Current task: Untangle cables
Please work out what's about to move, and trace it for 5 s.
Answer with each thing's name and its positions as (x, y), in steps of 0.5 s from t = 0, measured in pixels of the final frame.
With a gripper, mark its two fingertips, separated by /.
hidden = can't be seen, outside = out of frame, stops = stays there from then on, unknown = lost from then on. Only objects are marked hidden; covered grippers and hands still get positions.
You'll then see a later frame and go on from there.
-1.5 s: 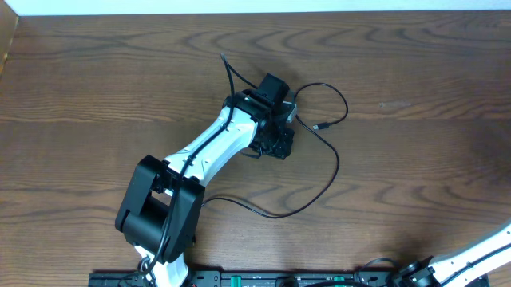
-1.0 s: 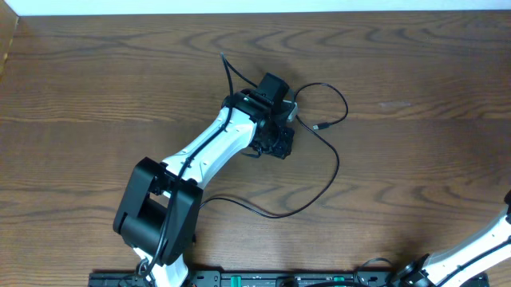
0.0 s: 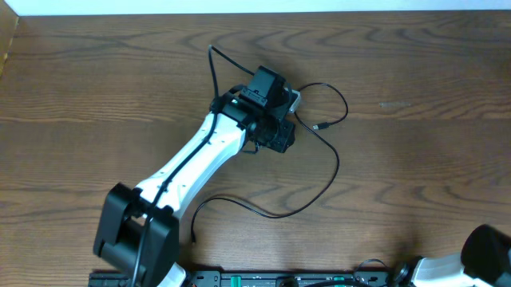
robot's left gripper: (281, 136)/(292, 141) (263, 124)/(276, 128) (225, 109)/(240, 112) (199, 129)/(215, 130) (180, 140)/(196, 140) (188, 156)/(203, 155) (198, 157)/(214, 157) (198, 158)/(216, 158) (198, 158)/(216, 158) (198, 159)/(216, 159) (197, 162)/(215, 162)
robot's right gripper: outside (470, 53)/outside (424, 93)/(475, 104) (379, 146)/(421, 155) (340, 158)/(379, 159) (324, 169)/(362, 170) (320, 163)/(356, 169) (318, 166)/(353, 175) (309, 171)/(337, 178) (309, 172)/(330, 177) (319, 167)/(320, 167)

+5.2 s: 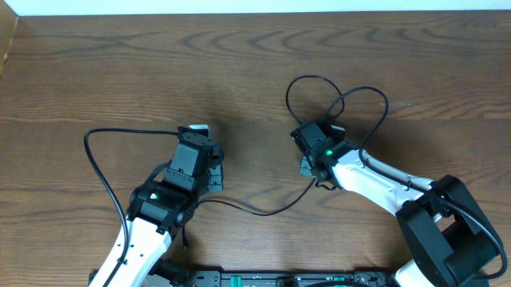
black USB cable: (283, 158) (299, 149) (314, 141) (374, 89) (383, 87) (435, 65) (484, 100) hidden (509, 104) (505, 87) (499, 65)
robot's left gripper: (197, 162)/(215, 162) (197, 162)/(215, 162) (197, 162)/(215, 162) (197, 161)/(215, 162) (197, 161)/(215, 162) (197, 161)/(215, 162) (197, 161)/(215, 162) (201, 156)/(220, 157) (204, 152)/(222, 152) stops
robot's right gripper: (319, 167)/(319, 167) (328, 149)/(328, 149) (354, 105)/(354, 105) (396, 39)/(396, 39) (423, 25)/(423, 25) outside outside outside outside outside outside

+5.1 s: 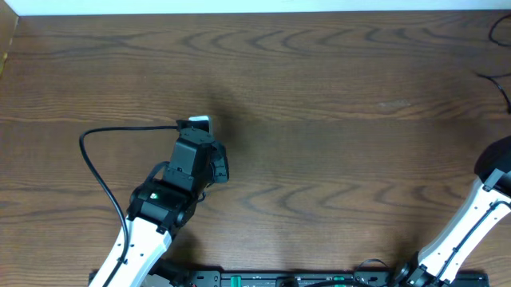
black USB cable: (499, 65) (494, 69) (491, 75) (490, 77) (490, 77) (489, 77) (489, 81) stops

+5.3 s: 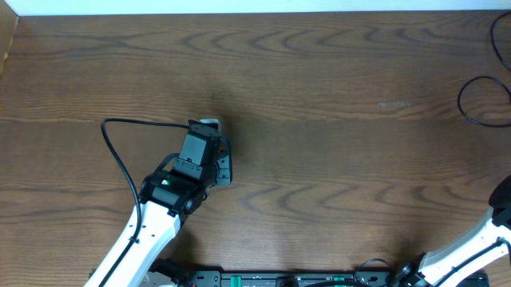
robot's left gripper: (207, 157)/(227, 158) (210, 150)/(230, 152) (208, 147)/(229, 150) (202, 141)/(237, 147) (187, 140)/(228, 144) (149, 150)/(192, 143) (160, 145)/(203, 145) (156, 146)/(201, 148) (154, 156)/(199, 159) (157, 171)/(200, 172) (149, 174)/(193, 172)
robot's right gripper: outside outside (509, 39)/outside (506, 45)/outside (445, 76)/(502, 85) (423, 123)/(478, 130) (416, 147)/(467, 158) (420, 140)/(472, 151) (399, 159)/(446, 168) (400, 162)/(446, 174) (399, 170)/(445, 181)

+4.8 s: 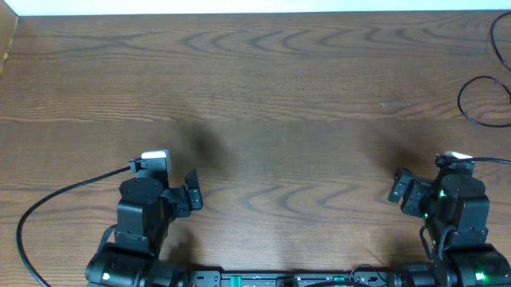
robot's left gripper: (150, 174)/(193, 172) (149, 174)/(192, 172) (149, 175)/(193, 172) (149, 175)/(193, 172) (149, 175)/(193, 172) (149, 175)/(193, 172) (148, 176)/(192, 173) (132, 193)/(177, 186) (124, 211)/(168, 200) (126, 210)/(170, 199) (129, 198)/(171, 187)

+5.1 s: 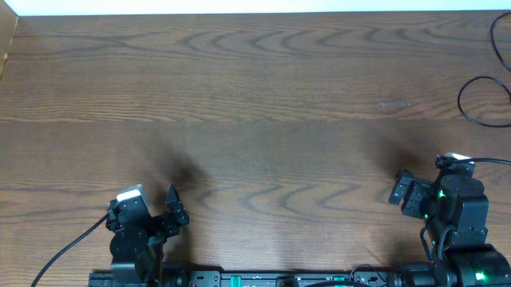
robot's left gripper: (131, 197)/(172, 186) (136, 184)/(176, 173) (134, 175)/(174, 164) (130, 169)/(170, 158) (125, 170)/(165, 159) (135, 164)/(178, 161) (137, 164)/(179, 161) (142, 163)/(185, 162) stops
robot's right gripper: (399, 172)/(446, 184) (399, 172)/(446, 184) (399, 172)/(446, 184) (399, 172)/(446, 184) (399, 172)/(446, 184) (399, 172)/(446, 184) (399, 172)/(446, 184) (399, 173)/(446, 184) (399, 178)/(445, 189) (405, 162)/(452, 173) (404, 150)/(450, 158)

